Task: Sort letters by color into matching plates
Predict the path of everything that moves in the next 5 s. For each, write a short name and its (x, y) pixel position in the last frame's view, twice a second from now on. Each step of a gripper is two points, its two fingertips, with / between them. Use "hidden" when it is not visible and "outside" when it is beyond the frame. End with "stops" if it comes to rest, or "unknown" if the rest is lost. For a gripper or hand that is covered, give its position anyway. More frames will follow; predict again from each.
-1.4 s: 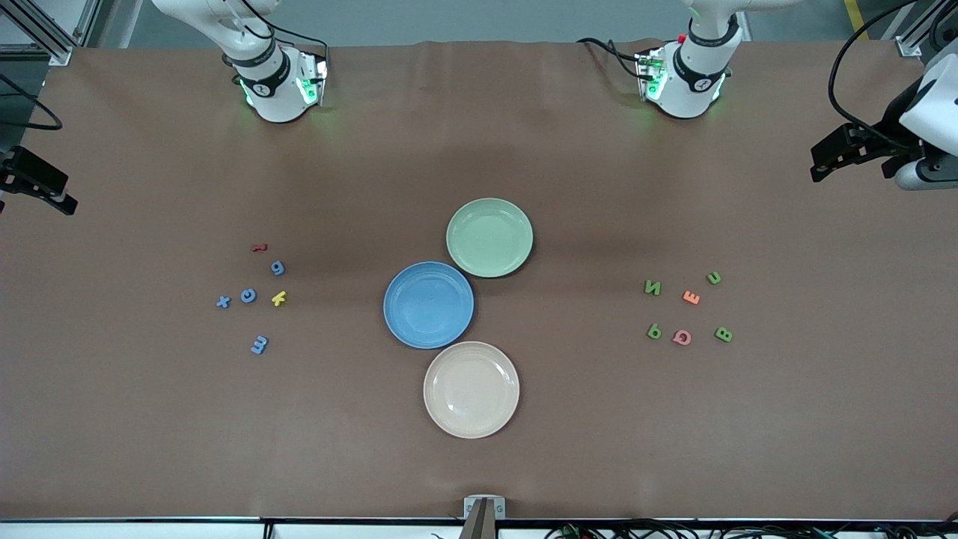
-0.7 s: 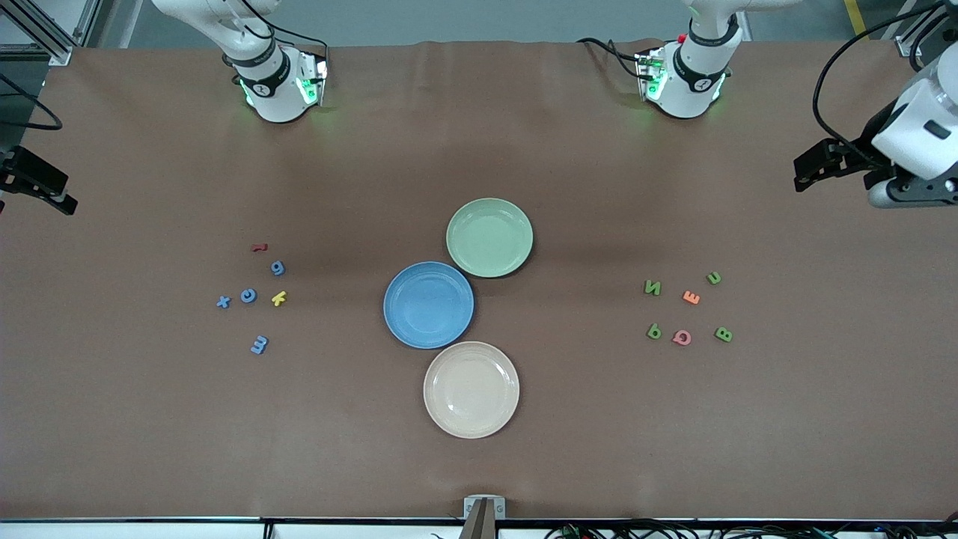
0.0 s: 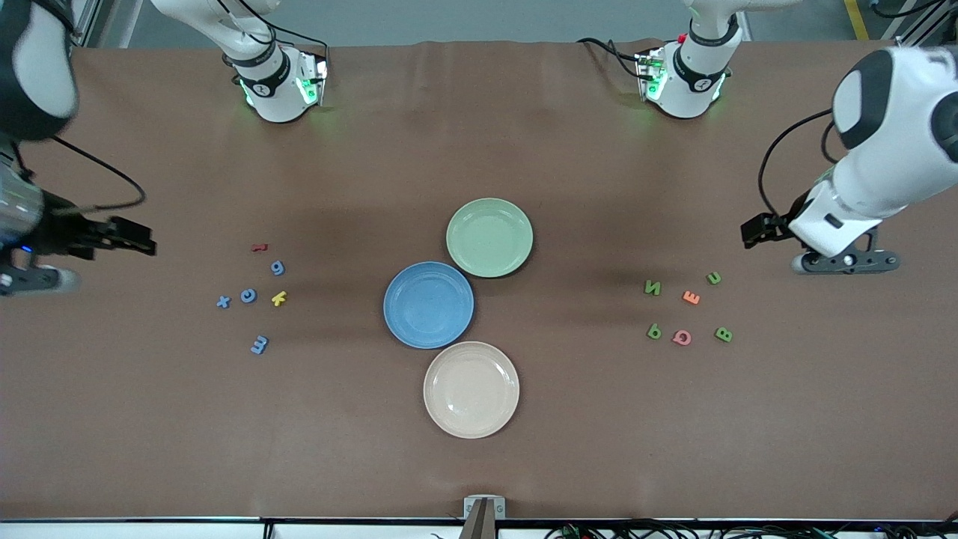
green letter N: (653, 287) (653, 287) (653, 287) (651, 287) (642, 284) (633, 281) (597, 263) (545, 235) hidden hidden hidden
robot's left gripper: (748, 244)/(800, 243) (712, 268)/(756, 267) (662, 274)/(696, 278) (648, 280)/(673, 284) (643, 284)/(664, 287) (640, 287)/(654, 289) (592, 258)/(606, 260) (541, 229)/(555, 229) (506, 204)/(519, 202) (498, 201)/(511, 198) (492, 215)/(504, 211)
robot's right gripper: (95, 254)/(152, 250) (195, 314)/(241, 311) (229, 329)/(269, 333) (240, 334)/(276, 343) (241, 338)/(275, 348) (250, 342)/(270, 347) (254, 346)/(264, 349) (260, 342)/(271, 345) (314, 314)/(324, 319) (392, 289)/(402, 296) (417, 287)/(426, 294)

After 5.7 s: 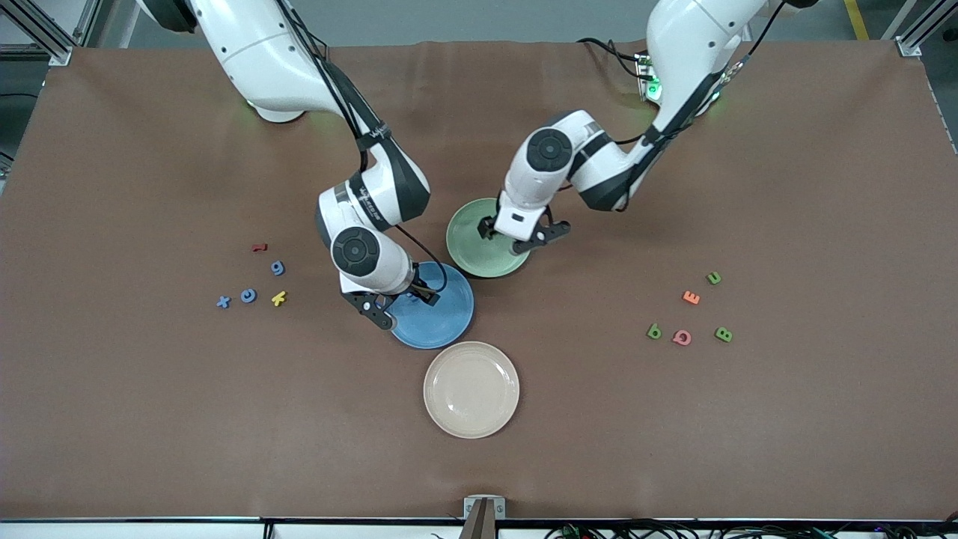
robot's left gripper: (489, 235)/(520, 222) (563, 271)/(599, 251) (633, 291)/(672, 273) (661, 312)/(700, 302) (642, 316)/(678, 322) (635, 318)/(662, 328) (641, 323)/(665, 335) (642, 324)/(663, 335) (645, 328)/(658, 335) (642, 327)/(653, 333) (609, 303)/(621, 307)
robot's right gripper: (402, 273)/(429, 293) (309, 271)/(349, 288) (236, 288)/(279, 291) (176, 312)/(218, 306) (181, 306)/(217, 303) (194, 303)/(222, 301) (202, 301)/(227, 301) (208, 302)/(230, 303) (213, 303)/(228, 304) (217, 301)/(228, 301) (243, 298)/(254, 300)

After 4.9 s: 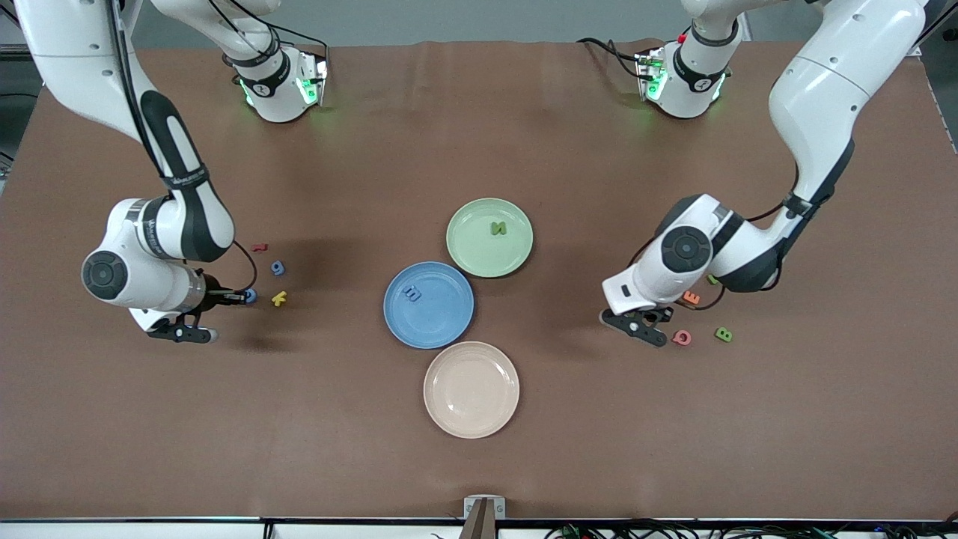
robot's left gripper: (622, 311)/(633, 317) (568, 276)/(580, 279) (509, 235)/(520, 235) (490, 220)/(504, 219) (495, 243)/(532, 235) (584, 295)/(622, 282) (664, 322)/(695, 300) (705, 332)/(726, 301) (720, 341)/(735, 313) (717, 344)/(731, 320) (715, 344)/(727, 323)
robot's right gripper: (232, 299)/(243, 300) (287, 293)/(299, 296) (373, 283)/(384, 288) (415, 285)/(425, 290) (419, 287)/(429, 292) (412, 282)/(438, 297) (358, 268)/(397, 284) (264, 281)/(307, 289) (201, 299)/(242, 298) (203, 307)/(242, 304) (219, 303)/(254, 299)

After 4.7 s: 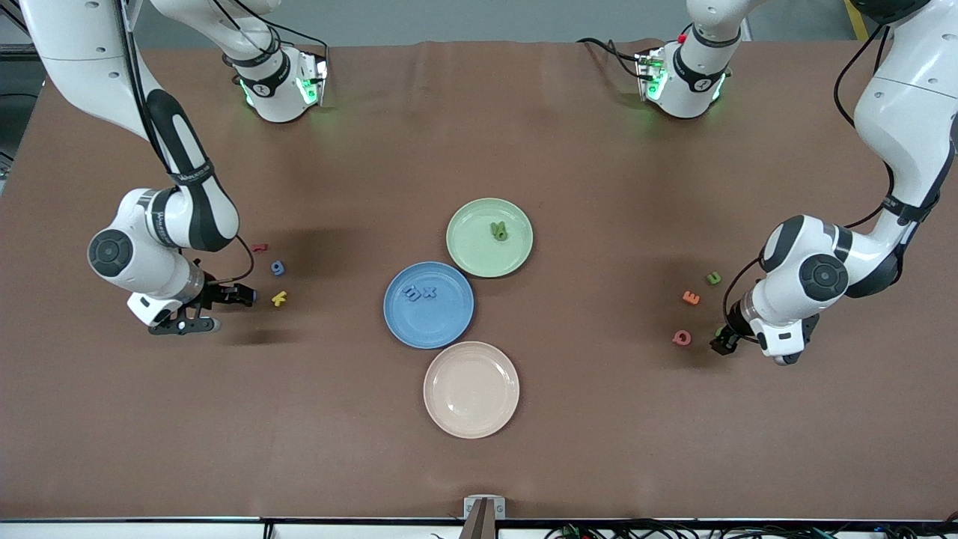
robot's left gripper: (715, 346)/(729, 322) (717, 343)/(727, 325) (719, 340)/(725, 330) (712, 341)/(719, 332) (666, 322)/(675, 314) (605, 286)/(617, 280) (540, 248)/(552, 245) (505, 232)/(516, 228) (498, 227)/(509, 222) (497, 236)/(512, 229) (503, 259)/(536, 241)
robot's right gripper: (210, 306)/(248, 302) (224, 301)/(256, 298) (230, 299)/(258, 296) (235, 298)/(255, 297) (240, 297)/(254, 296) (257, 293)/(272, 292) (326, 288)/(342, 290) (402, 286)/(416, 290) (427, 302)/(441, 306) (438, 300)/(452, 305) (429, 297)/(458, 307)

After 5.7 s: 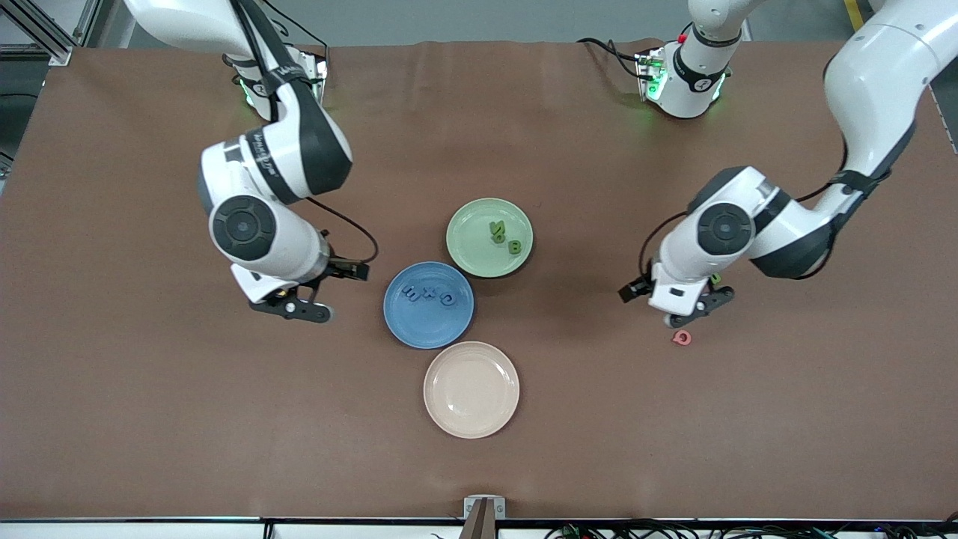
robot's left gripper: (630, 295)/(667, 276) (699, 293)/(735, 278) (725, 286)/(750, 273) (717, 284)/(739, 272) (712, 283)/(732, 272) (707, 282)/(726, 272) (708, 282)/(717, 277) (700, 285)/(709, 281) (654, 277)/(665, 274) (570, 244)/(581, 240) (514, 232)/(523, 227)
robot's right gripper: (311, 265)/(357, 273) (254, 264)/(299, 262) (245, 282)/(285, 275) (232, 290)/(270, 278) (245, 283)/(281, 271) (254, 276)/(285, 266) (262, 274)/(285, 266) (267, 273)/(277, 269) (274, 276)/(285, 272) (300, 284)/(312, 283) (377, 305)/(388, 308)

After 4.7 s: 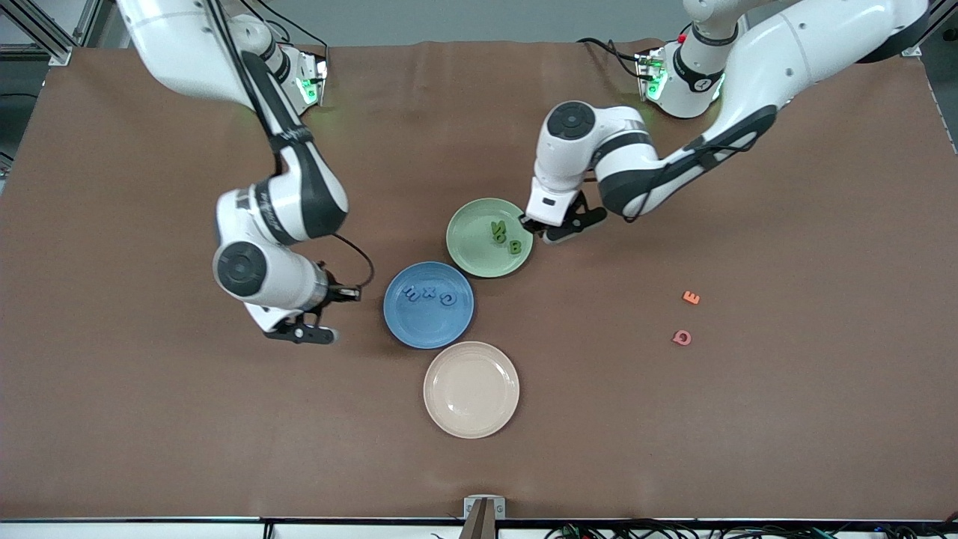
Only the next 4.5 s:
robot's left gripper: (542, 234)/(552, 230) (505, 232)/(513, 227) (498, 250)/(525, 232) (549, 296)/(584, 277) (576, 308)/(616, 293) (601, 325)/(643, 310) (660, 308)/(709, 297) (740, 250)/(800, 240) (795, 205)/(858, 199) (814, 186)/(876, 179)
robot's right gripper: (335, 294)/(347, 295) (398, 311)/(409, 314) (413, 318)/(424, 322) (416, 319)/(427, 323) (402, 309)/(436, 321) (323, 244)/(368, 258) (201, 207)/(249, 212) (116, 206)/(169, 206) (49, 197)/(111, 195) (27, 196)/(91, 195)

